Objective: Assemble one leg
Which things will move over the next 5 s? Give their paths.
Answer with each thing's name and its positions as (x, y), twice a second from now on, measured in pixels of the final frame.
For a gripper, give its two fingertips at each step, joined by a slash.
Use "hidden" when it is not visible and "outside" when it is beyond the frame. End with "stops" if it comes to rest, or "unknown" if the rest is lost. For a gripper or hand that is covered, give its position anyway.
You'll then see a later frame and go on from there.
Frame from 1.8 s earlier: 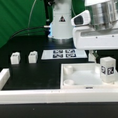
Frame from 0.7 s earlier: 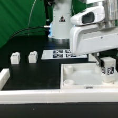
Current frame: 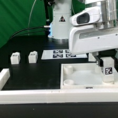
white table leg with tags: (108, 70) (106, 71) (107, 71) (108, 71) (110, 72) (110, 72) (109, 72) (109, 72) (109, 73) (107, 73) (107, 73)
gripper: (103, 66)/(114, 64) (100, 66)/(110, 66) (100, 65)/(107, 67) (104, 64)/(107, 67) (101, 63)/(111, 69) (97, 65)/outside (98, 68)/outside (102, 68)/outside (103, 67)/(115, 66) (102, 67)/(113, 67) (102, 66)/(109, 68)

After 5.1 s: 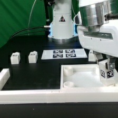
gripper: (103, 66)/(109, 68) (107, 65)/(110, 69) (105, 64)/(113, 71) (101, 65)/outside (99, 70)/outside (97, 71)/outside (103, 70)/(114, 69) (102, 70)/(113, 70) (102, 68)/(110, 71) (107, 67)/(109, 72) (108, 67)/(109, 73)

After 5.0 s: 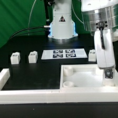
white table leg with tags: (109, 74) (109, 74) (109, 74) (109, 74) (108, 73) (107, 73) (108, 73) (109, 73) (109, 74) (105, 73) (105, 73)
white square tabletop: (91, 79) (91, 79) (91, 79) (91, 79) (90, 78) (90, 78) (91, 78) (91, 78) (91, 77) (88, 78) (88, 78)
gripper: (108, 67)/(109, 73) (103, 67)/(114, 75) (98, 68)/outside (95, 70)/outside (96, 70)/(117, 70) (101, 70)/(112, 70) (104, 69)/(113, 71) (107, 68)/(112, 72) (110, 68)/(110, 73) (109, 68)/(108, 73) (110, 66)/(107, 76)

